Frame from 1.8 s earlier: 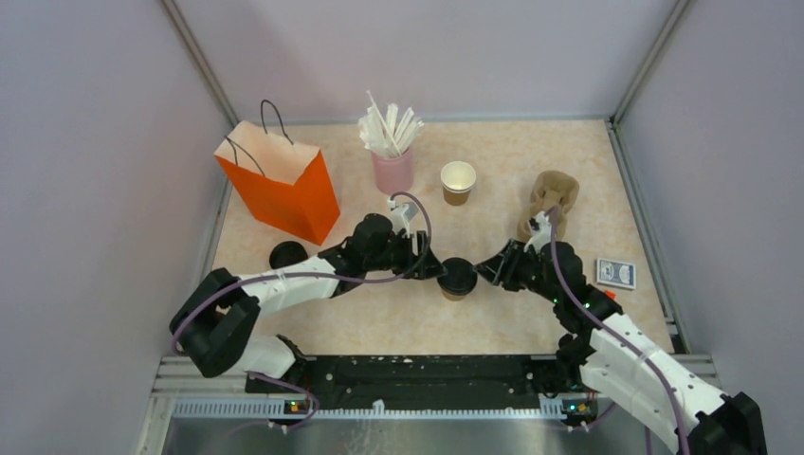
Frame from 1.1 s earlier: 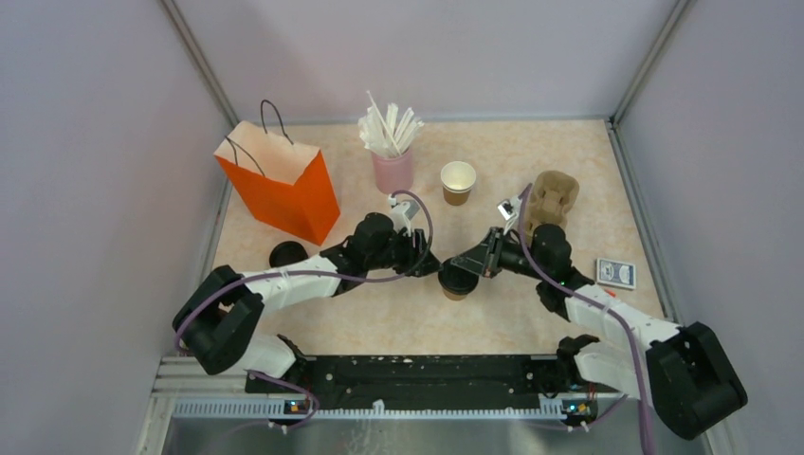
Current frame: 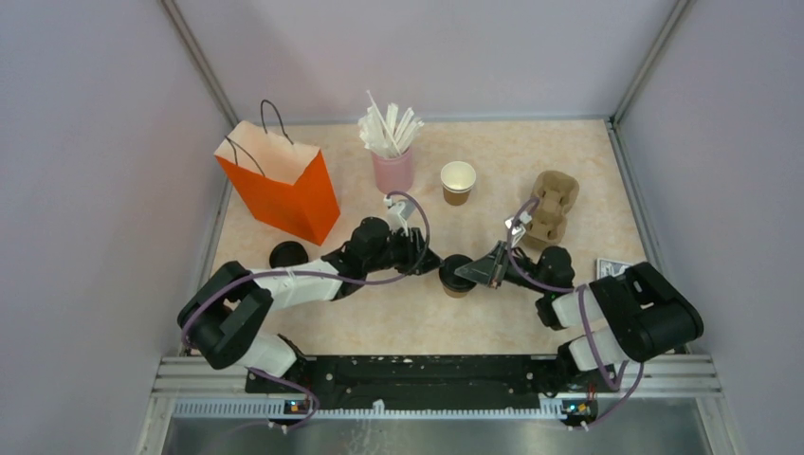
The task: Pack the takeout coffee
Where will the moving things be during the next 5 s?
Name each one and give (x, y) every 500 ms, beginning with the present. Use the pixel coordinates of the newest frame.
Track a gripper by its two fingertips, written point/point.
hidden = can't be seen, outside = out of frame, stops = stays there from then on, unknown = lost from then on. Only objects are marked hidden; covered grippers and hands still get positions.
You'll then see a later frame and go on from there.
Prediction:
robot's left gripper: (435, 262)/(443, 263) (425, 248)/(442, 252) (374, 233)/(405, 242) (345, 231)/(379, 240) (390, 279)/(410, 285) (418, 279)/(431, 282) (423, 280)/(436, 283) (430, 274)/(441, 277) (435, 274)/(442, 275) stops
robot's right gripper: (456, 269)/(456, 269) (454, 248)/(462, 249) (438, 262)/(467, 247) (444, 278)/(471, 260) (439, 277)/(466, 260) (439, 276)/(466, 261) (451, 269)/(476, 257) (461, 264)/(473, 259) (462, 264)/(471, 261) (465, 260)/(472, 258) (465, 256)/(472, 254)

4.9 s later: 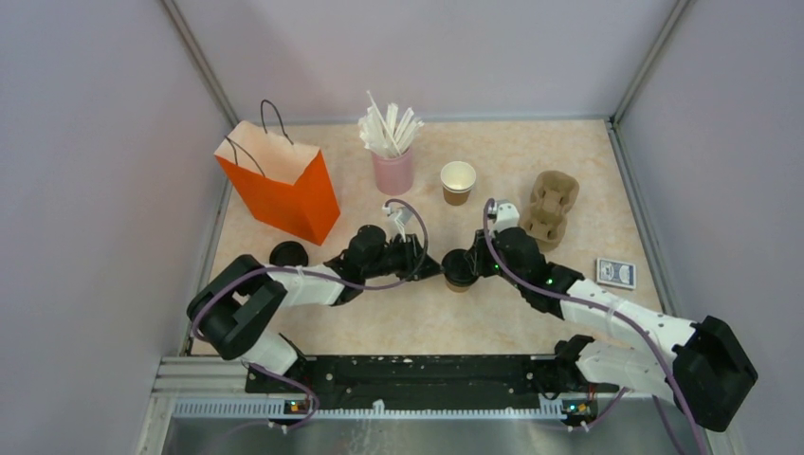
robot's left gripper: (438, 270)/(443, 270) (420, 229)/(442, 234) (381, 216)/(410, 227) (430, 259)/(447, 269) (440, 259)/(453, 267) (442, 258)/(454, 265) (443, 258)/(455, 264) (446, 259)/(456, 264) (449, 257)/(458, 262) (446, 248)/(463, 256) (384, 190)/(414, 206)
robot's right gripper: (466, 256)/(472, 254) (447, 241)/(477, 231) (453, 260)/(480, 252) (481, 277)/(494, 278) (480, 267)/(489, 269) (483, 265)/(490, 267) (485, 267)/(491, 269) (483, 267)/(488, 268) (485, 265)/(488, 267) (488, 239)/(508, 243) (458, 254)/(488, 242)

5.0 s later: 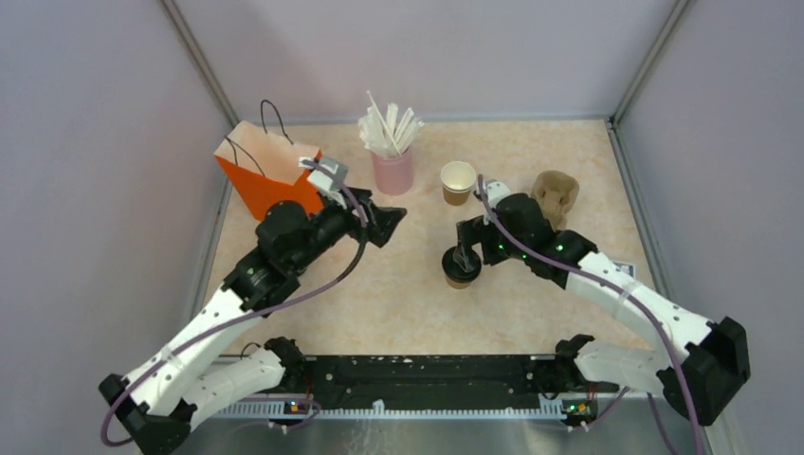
paper cup with black lid: (461, 266) (460, 256) (459, 246) (457, 236) (482, 256) (520, 266) (544, 272) stops
robot's left gripper: (375, 192)/(406, 208) (341, 223)/(375, 236) (334, 222)/(369, 235) (334, 223)/(369, 235) (333, 222)/(368, 234) (338, 225)/(373, 232) (347, 231)/(380, 241) (336, 238)/(371, 240) (296, 255)/(325, 237) (307, 250)/(339, 243) (316, 246)/(348, 247)
robot's right gripper: (456, 255)/(487, 242) (446, 265)/(477, 247) (447, 265)/(473, 250) (447, 235)/(474, 220) (463, 258)/(490, 244) (508, 251)/(540, 252) (533, 259)/(570, 269) (524, 235)/(564, 244) (492, 198)/(513, 201) (476, 171)/(488, 172) (474, 174)/(479, 175)

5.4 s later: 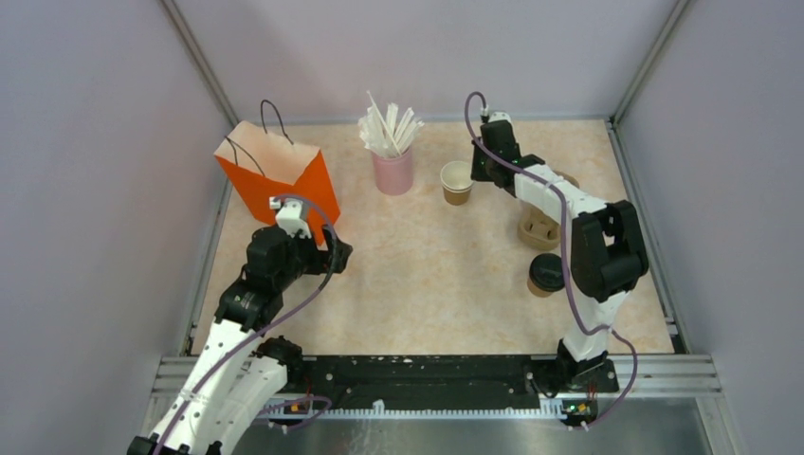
open brown paper cup: (457, 181) (463, 186) (469, 195) (478, 196) hidden hidden (447, 203) stops
open brown paper cup: (457, 186) (468, 189) (475, 194) (480, 196) hidden hidden (446, 210) stops
robot's right gripper: (474, 171)/(474, 171) (471, 165)/(471, 165) (463, 180)/(470, 181) (452, 187)/(467, 180) (476, 186)/(477, 185) (471, 172)/(471, 171) (463, 196)/(464, 196) (461, 187)/(462, 187) (461, 187)/(462, 187) (461, 184)/(465, 183) (462, 194)/(466, 193)

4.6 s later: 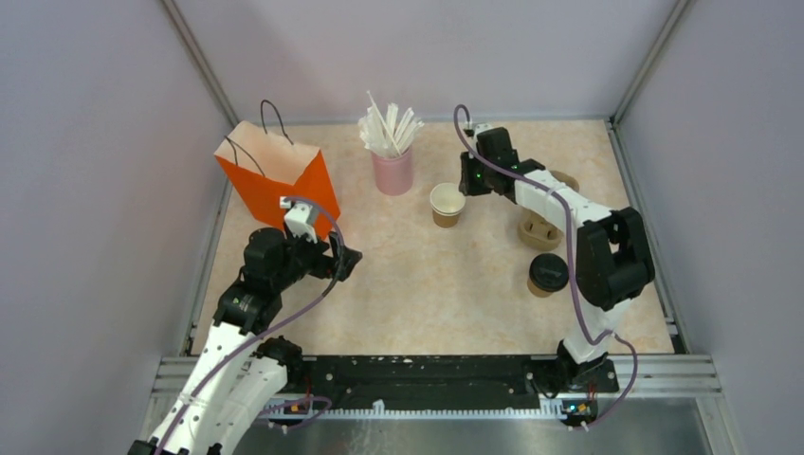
open brown paper cup: (447, 202) (449, 199) (449, 196) (446, 189) (447, 184) (453, 198) (454, 201) (453, 202) (454, 206) (453, 210) (450, 201)
open brown paper cup: (447, 209) (449, 206) (448, 204) (445, 195) (445, 191) (450, 206) (450, 209) (450, 209) (452, 212) (451, 215) (446, 211)
robot's left gripper: (331, 245)/(360, 253) (331, 245)/(360, 253) (332, 245)/(361, 254) (332, 245)/(361, 254) (353, 248)/(374, 254) (414, 231)/(430, 226) (431, 224)/(443, 216) (431, 220)/(442, 213) (429, 224)/(442, 216) stops
robot's right gripper: (461, 188)/(465, 188) (463, 192)/(466, 192) (462, 189)/(464, 189) (463, 182)/(464, 182) (464, 176)/(465, 176) (470, 192)/(471, 192) (469, 195)/(470, 195) (469, 195)/(469, 195) (468, 201)/(468, 201) (468, 208)/(468, 207) (464, 201)/(464, 201)

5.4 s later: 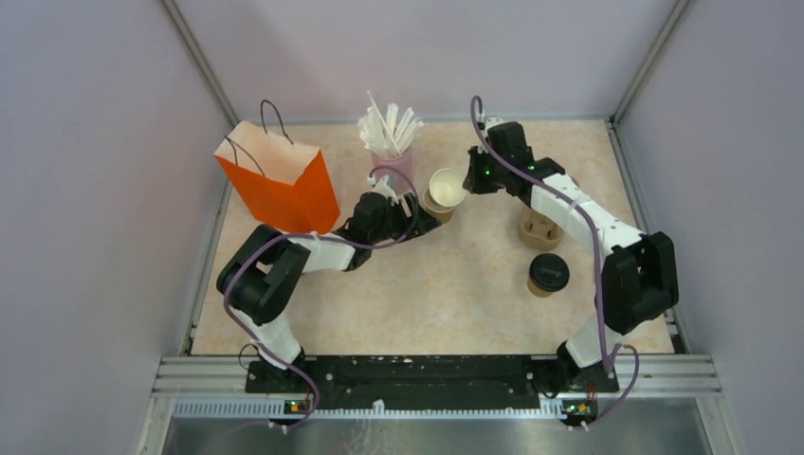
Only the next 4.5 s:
open brown paper cup: (447, 190) (453, 187) (446, 257) (444, 279) stops
robot's left gripper: (424, 227)/(440, 221) (406, 213)/(427, 212) (322, 221)/(355, 212) (283, 255)/(314, 243) (292, 262)/(310, 256) (299, 266)/(307, 263) (302, 261)/(302, 261) (294, 259)/(305, 256) (297, 263)/(301, 262) (300, 253)/(300, 253)
robot's right gripper: (465, 185)/(466, 185) (471, 183)/(471, 183) (463, 256)/(464, 256) (458, 268)/(462, 266) (460, 253)/(465, 251) (467, 248)/(471, 245) stops

